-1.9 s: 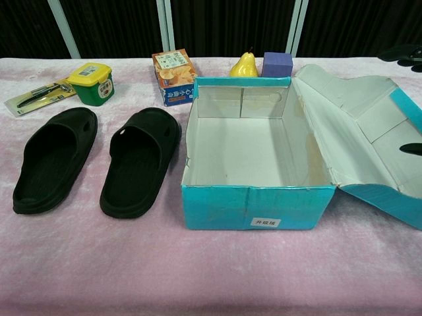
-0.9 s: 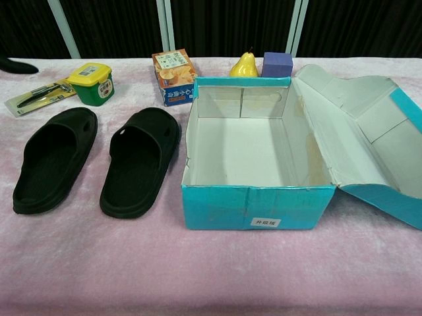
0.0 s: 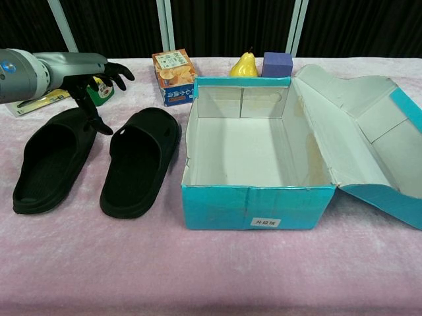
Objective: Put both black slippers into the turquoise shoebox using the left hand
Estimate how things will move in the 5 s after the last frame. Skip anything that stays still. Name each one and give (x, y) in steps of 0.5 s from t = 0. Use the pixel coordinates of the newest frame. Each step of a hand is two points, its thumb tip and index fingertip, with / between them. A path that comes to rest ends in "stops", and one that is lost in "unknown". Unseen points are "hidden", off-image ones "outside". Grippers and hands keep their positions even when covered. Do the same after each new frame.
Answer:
black slipper: (140, 163) (140, 163) (142, 167) (136, 151) (169, 95) (217, 68) (280, 96) (292, 122) (293, 134) (286, 149) (284, 147)
left robot hand: (112, 134)/(134, 80) (138, 139)/(160, 93) (148, 136)/(168, 114) (136, 117)/(154, 96) (161, 57)/(182, 36) (206, 31)/(229, 0) (275, 68)/(297, 16) (287, 95)/(308, 43) (280, 112)/(301, 64) (274, 134)/(291, 89) (262, 136)/(284, 78)

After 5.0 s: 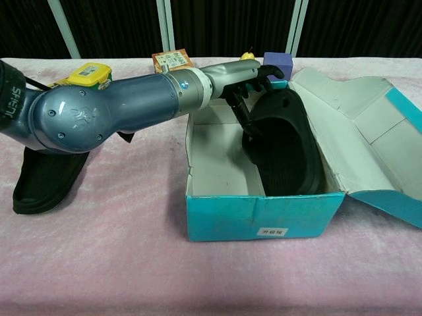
black slipper: (55, 161) (55, 161) (55, 161) (55, 161) (55, 161) (55, 161) (56, 162) (63, 166) (75, 122) (157, 55) (230, 68)
left robot hand: (262, 136)/(284, 78) (249, 135)/(273, 74) (226, 85)/(250, 21) (125, 75)/(147, 5) (63, 120)/(83, 60) (62, 136)/(79, 86) (73, 142)/(96, 102) (75, 134)/(98, 119) (75, 90)/(102, 67) (147, 19)/(172, 8) (215, 32)/(245, 0)

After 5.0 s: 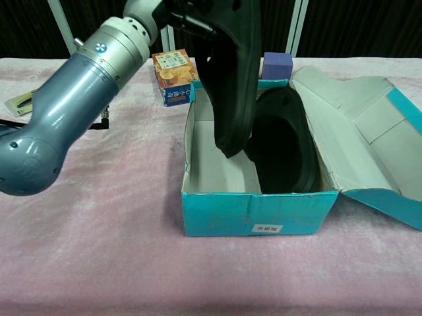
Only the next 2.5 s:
black slipper: (230, 68) (243, 104) (235, 126) (224, 148) stops
left robot hand: (215, 32)/(245, 0) (233, 72)/(262, 25) (228, 101)/(256, 55) (219, 128)/(247, 92) (214, 127)/(241, 78) (212, 123)/(238, 63)

